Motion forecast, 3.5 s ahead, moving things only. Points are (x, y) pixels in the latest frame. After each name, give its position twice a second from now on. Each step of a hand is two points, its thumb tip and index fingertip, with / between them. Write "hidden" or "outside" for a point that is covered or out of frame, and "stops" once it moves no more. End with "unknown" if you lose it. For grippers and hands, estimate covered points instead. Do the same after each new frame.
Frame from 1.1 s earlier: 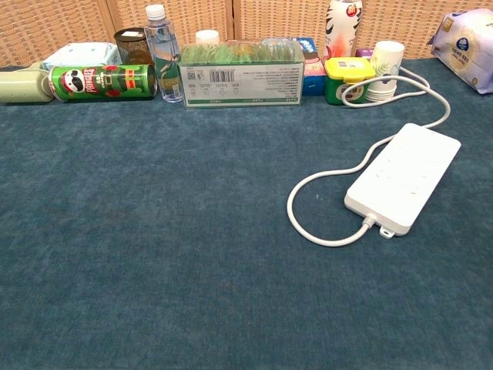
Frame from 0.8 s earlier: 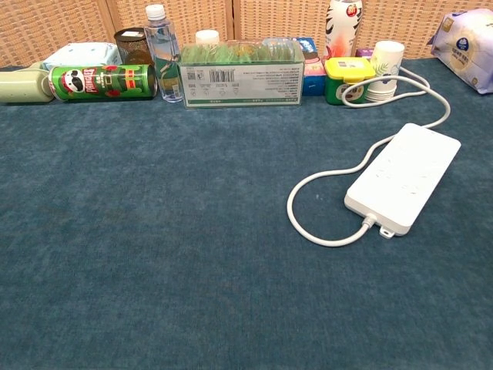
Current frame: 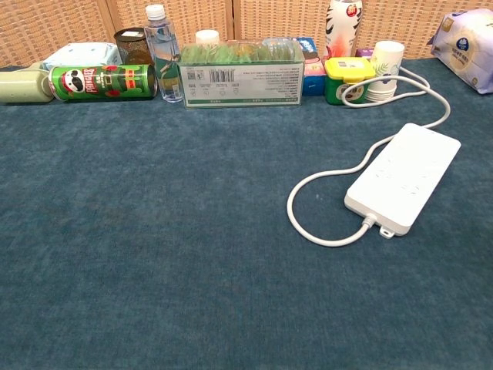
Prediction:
robot hand: outside (484, 193)/(427, 165) (438, 200)/(392, 183) (429, 203)/(391, 193) (428, 201)/(391, 193) (423, 201)/(388, 192) (420, 204)/(385, 195) (419, 207)/(384, 197)

